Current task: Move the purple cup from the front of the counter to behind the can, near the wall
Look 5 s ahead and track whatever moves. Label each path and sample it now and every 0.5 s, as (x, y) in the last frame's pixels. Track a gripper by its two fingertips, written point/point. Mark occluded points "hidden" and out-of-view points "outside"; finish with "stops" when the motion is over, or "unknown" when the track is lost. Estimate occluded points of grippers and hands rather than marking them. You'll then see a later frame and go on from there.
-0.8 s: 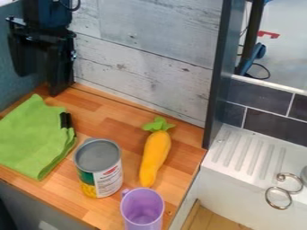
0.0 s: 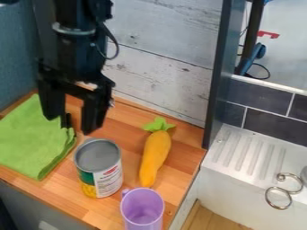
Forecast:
purple cup: (142, 214) (142, 214) (142, 214) (142, 214) (142, 214) (142, 214) (144, 218) (136, 163) (106, 91) (88, 81) (93, 90)
black robot gripper: (51, 119)/(87, 133) (67, 164)/(108, 179) (89, 193)/(134, 206) (93, 201)/(139, 207) (99, 214)/(145, 217) (108, 224)/(146, 225) (116, 223)/(136, 223) (107, 163)/(120, 161) (79, 90)/(91, 85) (67, 77)/(78, 74) (75, 89)/(85, 85)

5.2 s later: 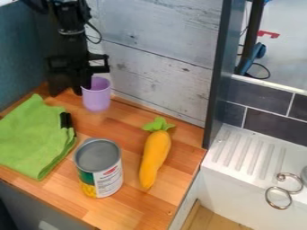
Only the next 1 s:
purple cup: (96, 94) (108, 103) (113, 106)
black robot gripper: (78, 94)/(87, 89) (91, 104)/(100, 100) (96, 107)/(105, 102)

